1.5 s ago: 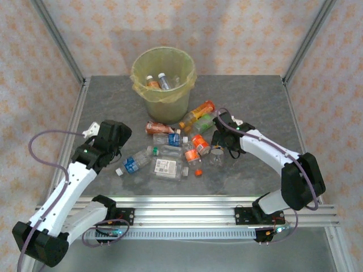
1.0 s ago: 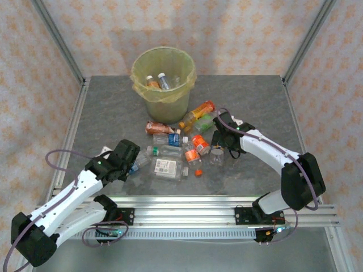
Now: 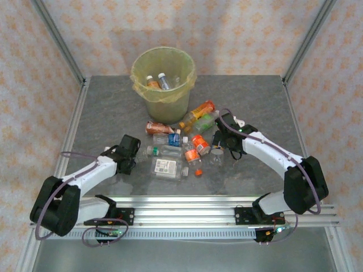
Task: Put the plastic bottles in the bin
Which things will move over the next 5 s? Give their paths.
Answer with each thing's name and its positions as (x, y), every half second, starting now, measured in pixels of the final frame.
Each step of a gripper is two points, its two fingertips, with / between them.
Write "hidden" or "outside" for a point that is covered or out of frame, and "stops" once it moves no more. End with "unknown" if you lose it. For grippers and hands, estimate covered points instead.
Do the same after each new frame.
blue-label water bottle with white cap: (132, 162) (137, 125) (143, 87) (149, 50) (164, 61) (174, 72) (175, 77) stops
tall bottle with blue cap: (218, 146) (221, 146) (223, 146) (226, 146) (226, 146) (226, 146) (226, 146) (226, 146) (228, 146) (229, 145) (232, 138)
left gripper: (125, 159)/(132, 171) (132, 119)/(140, 131) (139, 80)/(147, 92) (146, 41)/(154, 53) (159, 51)/(171, 62) (162, 57)/(180, 65) (150, 57)/(174, 65) (146, 58)/(161, 70) (145, 62)/(151, 79) stops
right gripper: (213, 143)/(227, 147) (214, 142)/(229, 147) (216, 141)/(232, 146) (217, 139)/(234, 146) (217, 139)/(234, 146) (217, 139)/(234, 146) (218, 140)/(234, 146) (218, 142)/(235, 147) (219, 145)/(235, 151) (219, 147)/(236, 153) (221, 143)/(237, 148)

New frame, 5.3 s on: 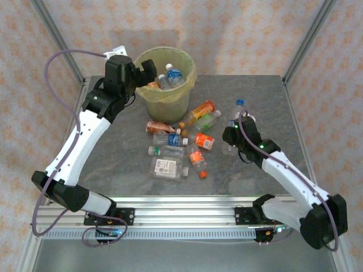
blue-label water bottle with white cap: (175, 76) (175, 76) hidden hidden hidden hidden (175, 76) (176, 76) (182, 74) (181, 74) (178, 75)
tall bottle with blue cap: (234, 128) (217, 115) (204, 108) (191, 91) (178, 74) (165, 62) (156, 57) (161, 65) (166, 66) (163, 68) (160, 70)
left gripper: (150, 61)/(155, 78) (190, 69)/(190, 83) (210, 73)/(209, 86) (193, 60)/(193, 75) (176, 47)/(176, 63) (161, 41)/(165, 53) (151, 43)/(161, 48) (156, 53)/(166, 57) (159, 51)/(168, 55) (155, 53)/(165, 56) (152, 57)/(162, 58)
right gripper: (224, 135)/(237, 139) (210, 128)/(221, 133) (199, 122)/(209, 128) (198, 119)/(205, 128) (198, 116)/(201, 127) (198, 116)/(201, 128) (200, 117)/(202, 129) stops

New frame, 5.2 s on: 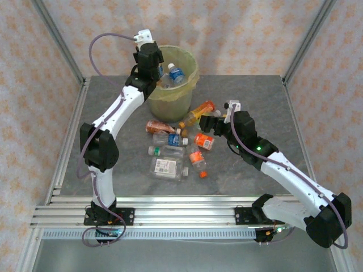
blue-label water bottle with white cap: (177, 75) (177, 75) (178, 75) (172, 79) (168, 82) stops
tall bottle with blue cap: (159, 70) (160, 71) (160, 72) hidden (157, 75) stops
left gripper: (151, 58)/(162, 59) (150, 58)/(161, 59) (149, 58)/(160, 60) (148, 62)/(160, 65) (142, 59)/(162, 65) (119, 42)/(154, 42) (118, 75)/(132, 88) (124, 98)/(132, 113) (130, 115)/(137, 130) (134, 126)/(140, 139) (133, 126)/(139, 139)
right gripper: (201, 118)/(203, 130) (201, 118)/(203, 130) (201, 118)/(203, 130) (201, 118)/(203, 130) (201, 118)/(203, 130) (205, 120)/(206, 132) (214, 121)/(213, 134) (209, 132)/(208, 144) (201, 144)/(200, 157) (193, 150)/(193, 163) (189, 149)/(190, 161)

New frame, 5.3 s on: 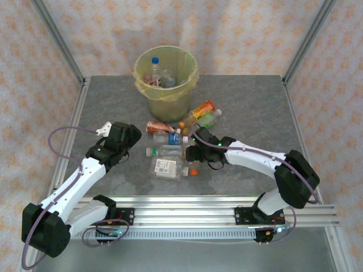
clear bottle with orange label and cap: (191, 156) (194, 155) (196, 153) (191, 124) (172, 79) (161, 67) (164, 70) (168, 76) stops
left gripper: (133, 126)/(138, 139) (132, 125)/(138, 138) (131, 124)/(137, 138) (131, 124)/(137, 137) (131, 124)/(137, 137) (131, 124)/(137, 137) (132, 123)/(138, 137) (134, 122)/(140, 136) (139, 123)/(144, 136) (141, 129)/(144, 142) (138, 134)/(142, 146)
right gripper: (188, 148)/(189, 160) (189, 147)/(191, 159) (191, 146)/(192, 158) (185, 121)/(188, 134) (166, 81)/(171, 94) (156, 68)/(161, 81) (158, 69)/(162, 82) (159, 67)/(162, 79) (165, 56)/(167, 70) (183, 80)/(184, 94) (189, 133)/(194, 146)

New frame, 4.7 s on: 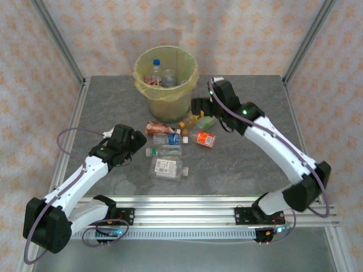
square clear bottle with white label: (168, 168) (168, 168) (168, 168) (168, 168) (166, 168) (164, 169) (163, 170) (161, 171) (160, 173) stops
left gripper: (140, 132)/(143, 145) (137, 135)/(141, 147) (127, 133)/(131, 144) (120, 131)/(124, 142) (120, 131)/(124, 142) (120, 132)/(125, 143) (122, 135)/(127, 146) (124, 137)/(130, 149) (126, 140)/(132, 153) (129, 143)/(134, 155) (129, 143)/(134, 155)
right gripper: (193, 100)/(194, 114) (187, 155)/(193, 167) (171, 164)/(179, 176) (162, 170)/(170, 181) (159, 170)/(169, 180) (159, 173)/(169, 183) (158, 174)/(167, 184) (158, 175)/(166, 184) (157, 175)/(165, 185) stops

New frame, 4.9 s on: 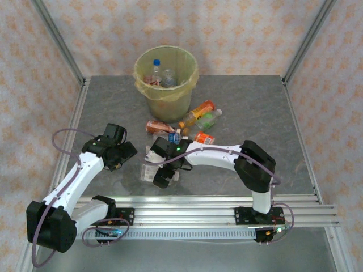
square clear bottle with white label: (158, 174) (158, 170) (158, 165) (159, 165) (158, 167) (159, 165) (159, 156) (158, 108) (159, 56) (165, 54) (170, 60)
left gripper: (129, 143)/(134, 155) (129, 142)/(134, 154) (129, 141)/(134, 154) (138, 152)/(142, 164) (140, 152)/(144, 164) (134, 146)/(139, 157) (127, 137)/(132, 150) (119, 127)/(125, 141) (125, 126)/(131, 140) stops
right gripper: (155, 178)/(164, 188) (154, 173)/(163, 183) (152, 168)/(161, 178) (150, 167)/(159, 176) (151, 170)/(159, 180) (152, 169)/(161, 178) (154, 161)/(163, 171) (154, 121)/(164, 133) (151, 70)/(160, 84) (157, 63)/(166, 75) (162, 66)/(171, 78)

